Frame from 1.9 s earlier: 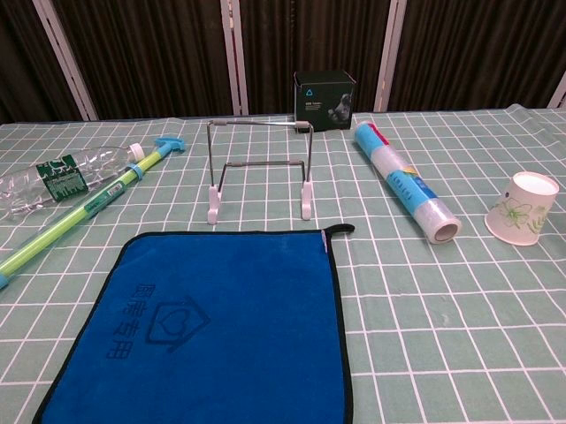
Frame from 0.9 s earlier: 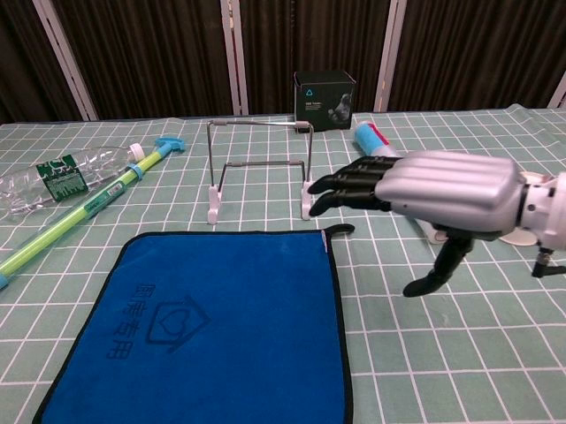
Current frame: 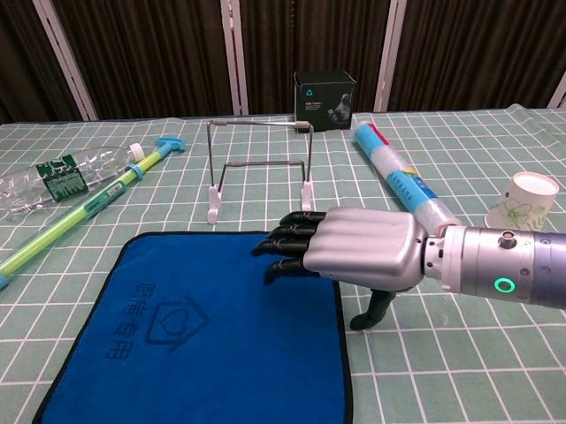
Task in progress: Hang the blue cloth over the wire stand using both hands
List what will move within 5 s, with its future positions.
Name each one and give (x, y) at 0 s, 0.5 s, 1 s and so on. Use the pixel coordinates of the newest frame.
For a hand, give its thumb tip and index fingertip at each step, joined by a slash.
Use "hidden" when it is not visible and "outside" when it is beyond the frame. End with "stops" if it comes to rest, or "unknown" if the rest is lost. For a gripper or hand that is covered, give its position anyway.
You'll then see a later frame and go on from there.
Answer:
left robot hand: outside outside outside outside (11, 287)/(65, 238) (50, 312)/(99, 266) (80, 326)/(127, 285) (90, 327)/(137, 291) (99, 321)/(141, 284) (108, 316)/(145, 288) (124, 302)/(138, 296)
right robot hand: (352, 325)/(267, 283) (334, 325)/(252, 281) (317, 314)/(287, 297) (310, 310)/(302, 304) (307, 307)/(298, 303) (306, 305)/(297, 301) (311, 306)/(302, 299) (313, 306)/(304, 299) (315, 302)/(306, 297) (316, 299)/(308, 294) (320, 295)/(310, 291)

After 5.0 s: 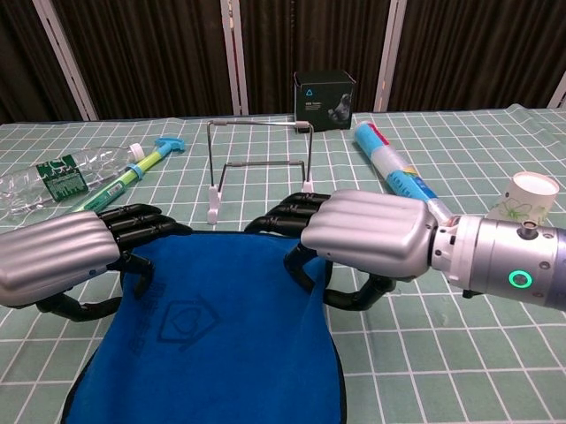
blue cloth with black trim: (218, 322) (224, 316) (234, 210) (238, 93) (243, 64) (252, 111) (253, 137) (252, 155) (250, 162) stops
left robot hand: (124, 302)/(138, 296) (131, 276)/(143, 275) (140, 163)/(155, 149) (139, 52)/(156, 30) (145, 33)/(159, 12) (147, 86)/(158, 66) (155, 112)/(165, 94) (159, 130)/(169, 115) (148, 144)/(158, 107) (109, 154)/(122, 76) (50, 129)/(60, 36)
right robot hand: (320, 295)/(310, 291) (320, 275)/(310, 269) (314, 133)/(300, 122) (317, 0)/(299, 0) outside (346, 50)/(337, 36) (341, 78)/(330, 65) (337, 98)/(325, 86) (335, 113)/(316, 81) (363, 125)/(337, 51) (449, 107)/(435, 13)

